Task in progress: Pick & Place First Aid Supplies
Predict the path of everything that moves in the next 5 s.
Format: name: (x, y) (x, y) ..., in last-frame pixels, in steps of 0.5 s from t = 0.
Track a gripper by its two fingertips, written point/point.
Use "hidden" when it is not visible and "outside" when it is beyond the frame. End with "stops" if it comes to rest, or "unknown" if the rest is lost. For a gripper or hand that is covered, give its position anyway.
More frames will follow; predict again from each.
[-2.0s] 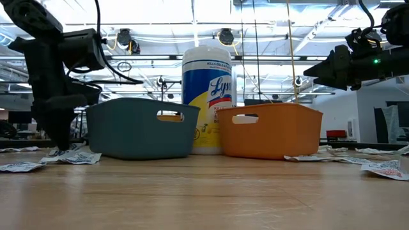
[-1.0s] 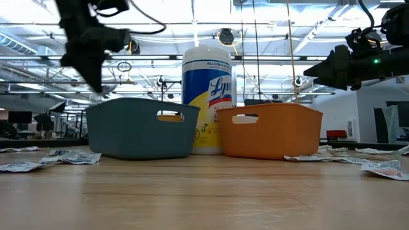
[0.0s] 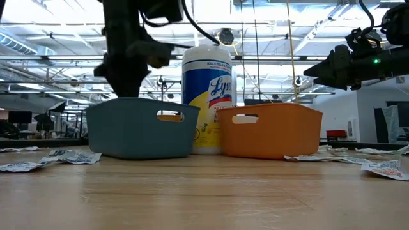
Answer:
white first aid packet: (26, 149) (26, 149) (26, 149) (26, 149) (26, 149) (26, 149) (26, 149) (35, 145) (51, 137) (66, 130) (84, 108)
robot's left gripper: (130, 114)/(130, 114) (129, 123)/(139, 121) (131, 103)/(144, 96) (111, 97)/(123, 91) (61, 117)/(79, 119) (21, 121)/(40, 130) (18, 138)/(38, 148) (16, 147)/(33, 154) (38, 156)/(38, 156) (63, 137)/(64, 137) (87, 106)/(88, 106)

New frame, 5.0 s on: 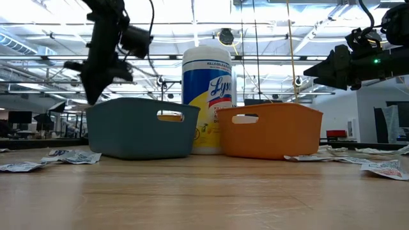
white first aid packet: (84, 108) (116, 94) hidden hidden hidden hidden hidden hidden hidden hidden hidden
robot's left gripper: (87, 106)/(88, 106) (122, 90)/(122, 90) (126, 100)/(126, 100) (125, 110)/(128, 109) (102, 91)/(108, 84) (24, 93)/(22, 87) outside/(3, 123) (5, 124)/(18, 130) (6, 132)/(17, 139) (17, 124)/(16, 122) outside

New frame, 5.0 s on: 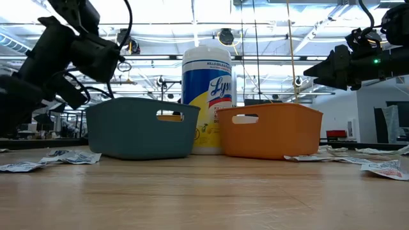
robot's left gripper: outside (5, 137)/(4, 144) (8, 141)/(13, 149) (6, 142)/(12, 150) (25, 136)/(35, 141) (33, 129)/(48, 134) (38, 129)/(54, 133) (25, 147)/(45, 151) (18, 147)/(36, 150) outside/(7, 145) outside/(13, 155)

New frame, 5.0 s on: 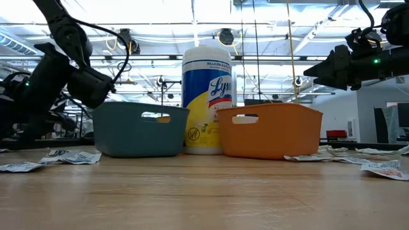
white first aid packet: (4, 151) (4, 151) (16, 149) (46, 146) (75, 142) (104, 112) (119, 93) hidden hidden hidden hidden
robot's left gripper: outside/(13, 155) (12, 154)/(24, 154) (18, 155)/(28, 154) (66, 148)/(66, 148) (86, 138)/(86, 138) (113, 112)/(113, 112) (140, 85)/(140, 85) (126, 97)/(126, 97) (117, 101)/(120, 97) (47, 91)/(44, 82) outside

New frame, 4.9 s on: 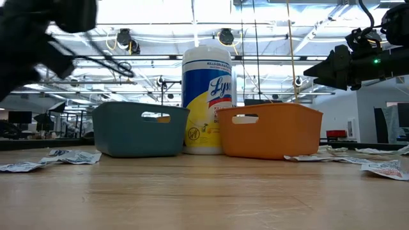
white first aid packet: hidden hidden hidden hidden (19, 95) (92, 95) (125, 102) hidden hidden hidden hidden
robot's left gripper: outside outside outside outside (2, 92)/(2, 92) (102, 88)/(102, 88) (130, 111)/(130, 111) (133, 116)/(137, 115) (123, 93)/(128, 88) (41, 63)/(38, 46) outside

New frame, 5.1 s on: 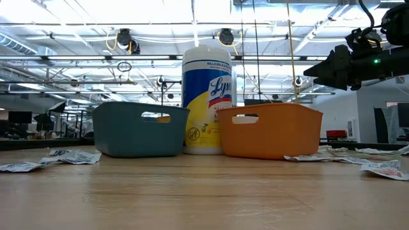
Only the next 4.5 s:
robot's left gripper: outside outside outside outside outside (84, 82)/(84, 82) (118, 110)/(118, 110) (119, 113)/(125, 110) (95, 100)/(101, 94) (27, 104)/(17, 94)

